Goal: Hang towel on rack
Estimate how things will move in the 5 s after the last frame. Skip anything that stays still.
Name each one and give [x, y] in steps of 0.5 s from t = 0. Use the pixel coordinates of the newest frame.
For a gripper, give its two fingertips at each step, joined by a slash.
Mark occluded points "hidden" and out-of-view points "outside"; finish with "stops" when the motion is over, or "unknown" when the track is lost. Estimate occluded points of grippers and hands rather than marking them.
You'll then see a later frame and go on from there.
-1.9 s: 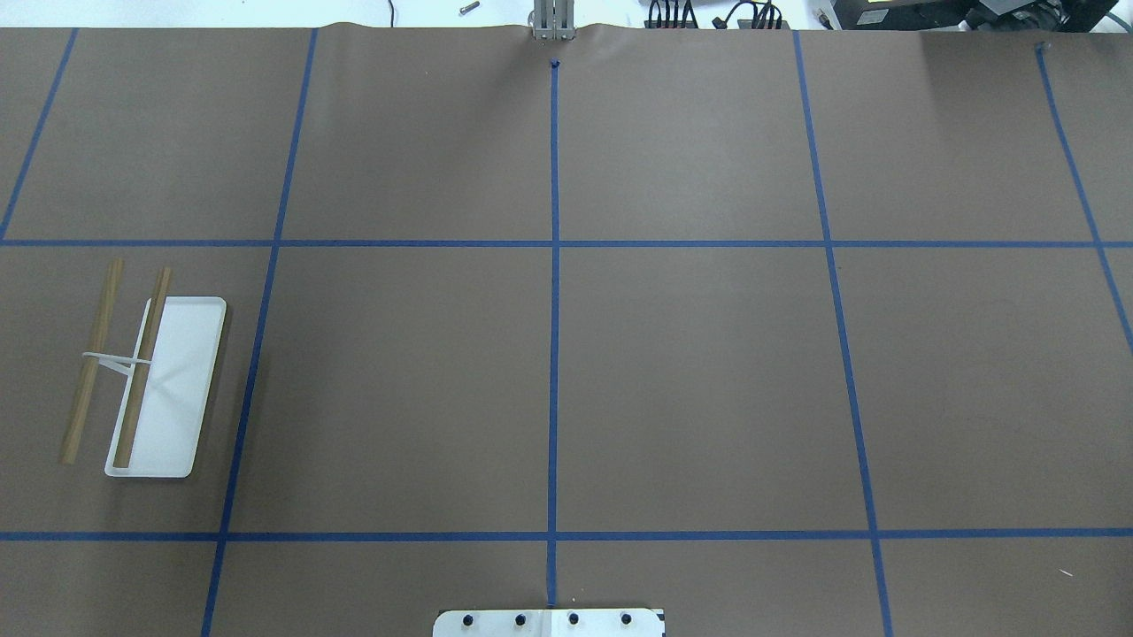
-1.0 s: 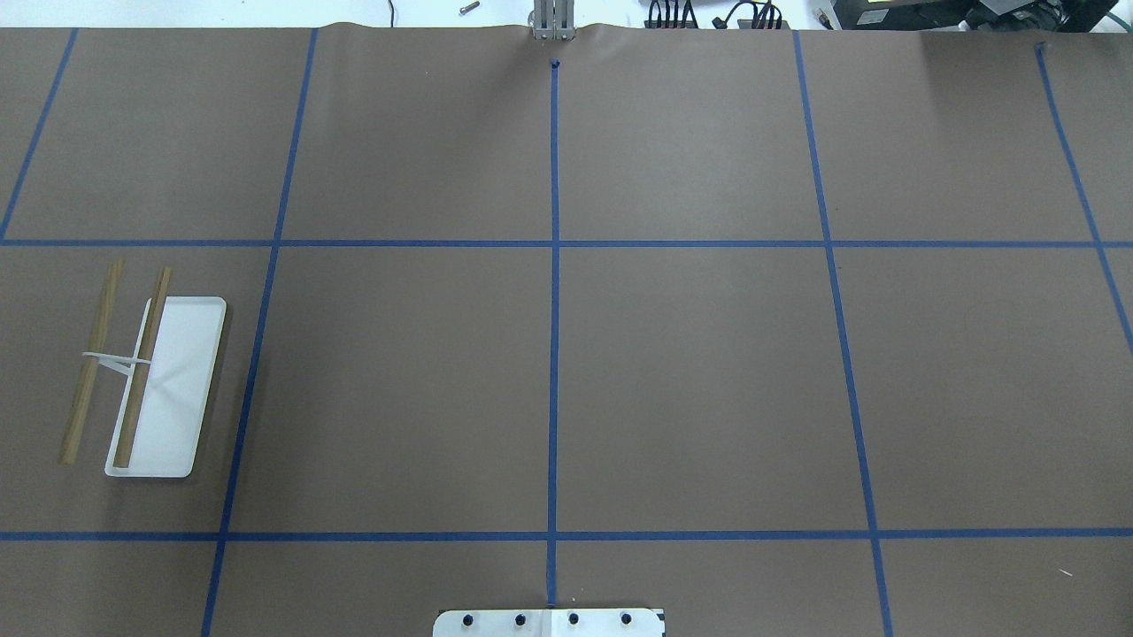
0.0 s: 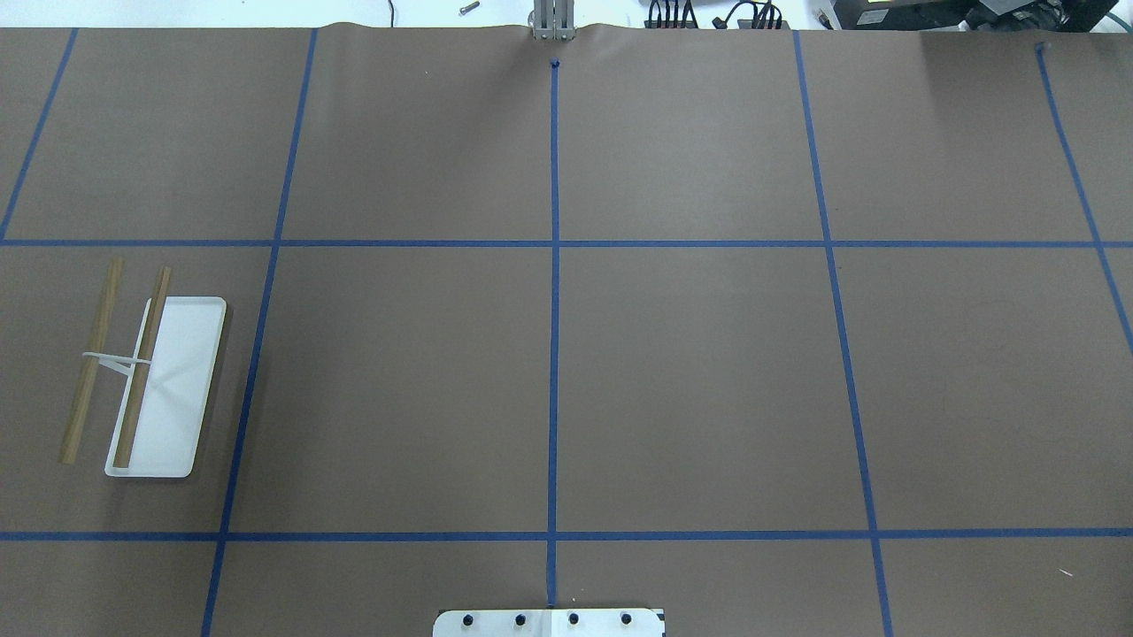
blue and grey towel: hidden hidden hidden [1122, 449] [1072, 380] [946, 293] [750, 227] [647, 181] [548, 139] [517, 145] [517, 141]
robot's left gripper: outside outside outside outside outside outside/[16, 113] [173, 154]/[238, 104] [290, 164]/[335, 90] [397, 167]/[403, 80] [457, 173]/[453, 86] [471, 179]/[466, 96]
robot's right gripper: outside outside outside outside outside [1021, 230]/[1022, 231] [788, 151]/[790, 152] [621, 88]/[622, 89] [552, 49]/[552, 51] [517, 41]/[518, 43] [514, 43]/[515, 45]

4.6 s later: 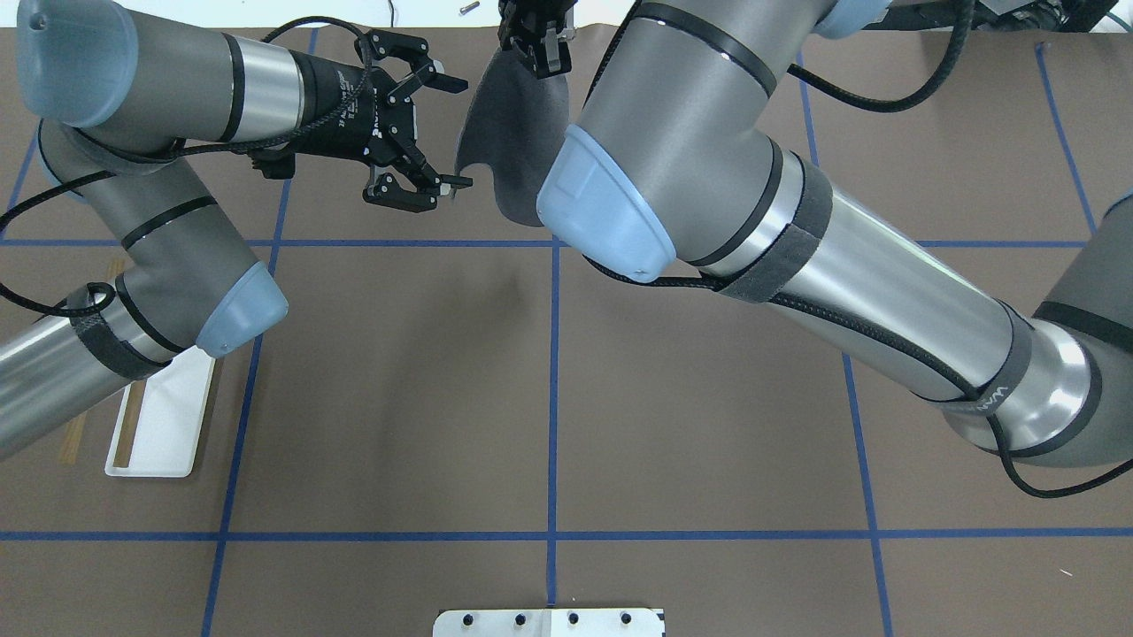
blue and grey towel: [515, 138] [518, 142] [521, 148] [522, 155] [521, 153] [498, 182] [426, 248] [333, 296] [251, 306] [170, 303] [137, 300]
robot's left gripper: [465, 179]/[461, 92] [471, 173]/[465, 89] [471, 160]/[462, 74] [479, 139]/[474, 92] [478, 116]/[478, 115] [464, 130]/[464, 129] [400, 202]/[401, 201] [284, 285]/[285, 285] [144, 297]/[144, 297] [51, 292]/[51, 292] [20, 303]/[20, 303]
robot's right gripper: [515, 42]/[515, 43] [514, 44]/[514, 45] [510, 41]/[510, 43] [514, 47]/[515, 49] [520, 44]/[528, 66] [612, 58]/[651, 140] [695, 76]/[749, 167] [719, 92]/[776, 175] [732, 95]/[793, 170] stops

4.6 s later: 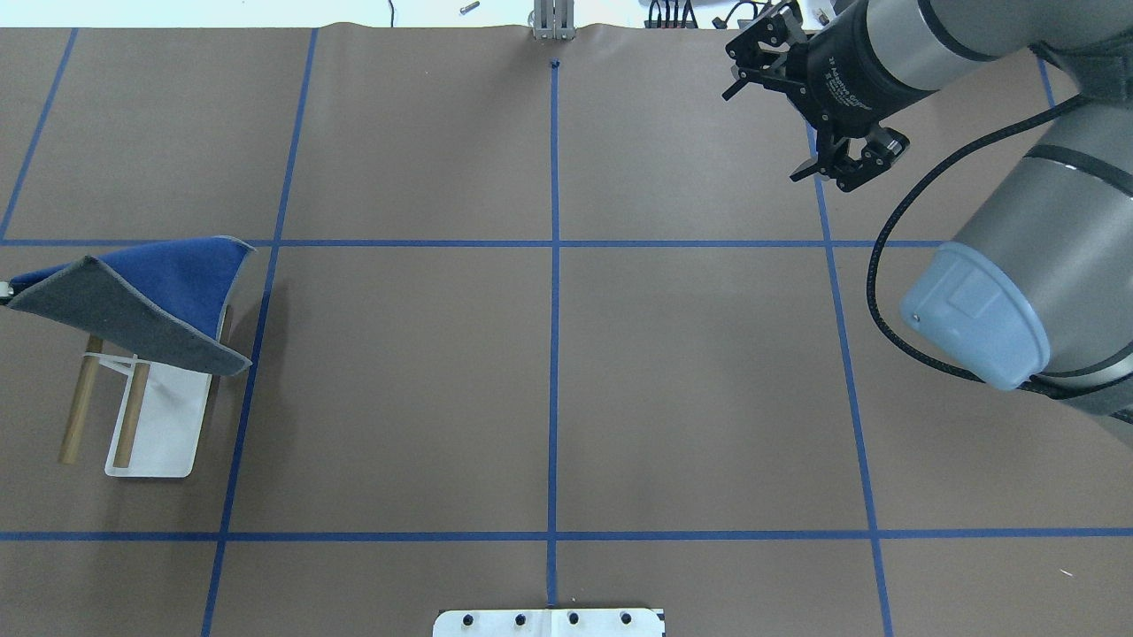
blue and grey towel: [147, 303] [133, 299] [121, 296] [130, 298] [149, 296] stops
robot's left gripper: [40, 295]/[40, 295] [14, 307]/[14, 306] outside outside outside outside outside outside outside outside outside
robot's right gripper: [734, 97]/[795, 170] [745, 100]/[807, 171] [782, 108]/[847, 171] [790, 114]/[856, 176] [836, 123]/[906, 178] [928, 154]/[1008, 189] [1051, 178]/outside outside outside outside outside

